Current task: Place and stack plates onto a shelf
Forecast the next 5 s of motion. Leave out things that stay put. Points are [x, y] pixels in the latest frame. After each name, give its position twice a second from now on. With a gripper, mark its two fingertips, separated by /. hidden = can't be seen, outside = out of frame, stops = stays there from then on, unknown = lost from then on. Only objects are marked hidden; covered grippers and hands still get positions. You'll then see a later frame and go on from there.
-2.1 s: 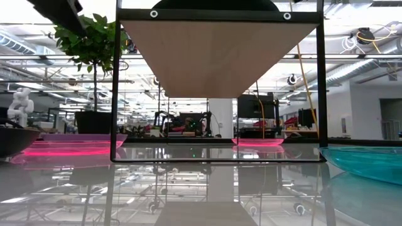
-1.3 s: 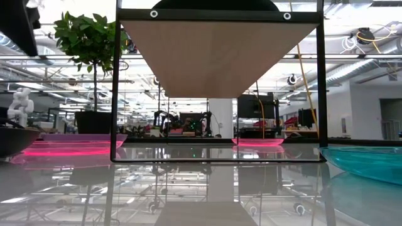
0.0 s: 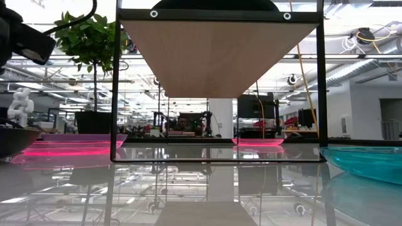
black bowl: [9, 142] [9, 142] [10, 142] [14, 144] [21, 115] [22, 43] [36, 3] [88, 3] [140, 3] [164, 3] [170, 5]
robot's left gripper: outside outside outside outside outside outside outside [134, 7]/[134, 6] [172, 19]/[172, 18] [175, 30]/[176, 28] [176, 36]/[177, 35]

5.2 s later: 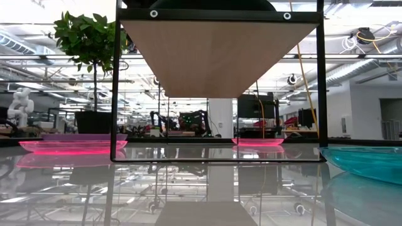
robot's left gripper: [176, 37]/[177, 36] [183, 30]/[186, 24] outside [134, 24]/[133, 19] [144, 36]/[144, 32] [137, 44]/[135, 40] [131, 49]/[129, 45] stops
robot's right gripper: outside/[313, 4] outside/[313, 4] outside/[312, 3] outside outside outside outside outside outside outside outside

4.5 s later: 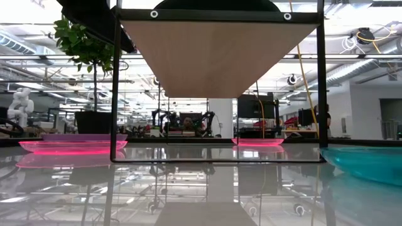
translucent teal plate: [376, 164] [373, 162] [371, 161] [377, 132] [374, 73] [363, 32] [336, 21] [295, 13] hidden hidden hidden
robot's left gripper: [132, 48]/[129, 44] [133, 48]/[130, 44] [133, 48]/[130, 44] [133, 48]/[130, 44] [133, 48]/[131, 44] [136, 49]/[134, 46] [139, 52]/[137, 49] [139, 52]/[137, 49] [137, 54]/[135, 51] [135, 56]/[133, 54] [132, 59]/[130, 56]
robot's right gripper: outside outside outside outside outside outside outside outside [263, 10]/[263, 10] [242, 19]/[242, 19] [231, 35]/[231, 35]

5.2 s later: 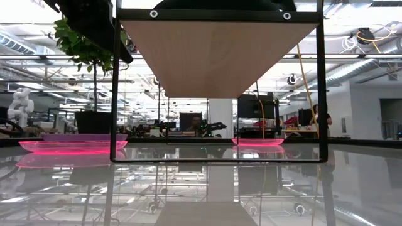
robot's left gripper: [131, 60]/[129, 58] [131, 60]/[129, 58] [131, 60]/[129, 58] [131, 60]/[129, 58] [131, 60]/[129, 58] [131, 60]/[129, 58] [120, 56]/[117, 52] [66, 66]/[58, 63] [50, 86]/[39, 84] [72, 90]/[67, 92] [72, 120]/[69, 124]
robot's right gripper: [225, 41]/[225, 41] [222, 53]/[222, 53] [221, 54]/[221, 54] [221, 65]/[221, 65] [222, 66]/[221, 66] [224, 56]/[219, 53] [256, 16]/[252, 18] [294, 3]/[287, 8] [321, 21]/[311, 27] [334, 13]/[323, 20] [335, 15]/[323, 22]

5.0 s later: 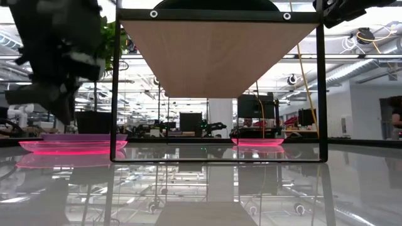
purple plate: [84, 139] [84, 139] [84, 139] [84, 139] [84, 139] [84, 139] [84, 139] [84, 139] [82, 138] [84, 129] [90, 103]
robot's left gripper: [72, 120]/[69, 124] [73, 128]/[70, 132] [71, 130]/[69, 134] [74, 132]/[74, 135] [73, 134]/[73, 136] [80, 130]/[80, 132] [85, 133]/[85, 136] [86, 135]/[86, 138] [83, 141]/[83, 142] [83, 133]/[83, 134] [87, 105]/[87, 105]

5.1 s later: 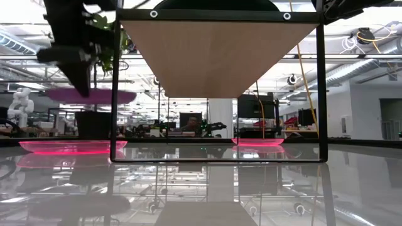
purple plate: [90, 97] [89, 60] [109, 25] [143, 6] [186, 2] [203, 3] [206, 4] [205, 4] [209, 5] [210, 6] [212, 7]
robot's left gripper: [87, 96]/[87, 97] [83, 57]/[83, 57] [86, 13]/[85, 13] outside outside outside outside [162, 4]/[159, 5] outside outside outside

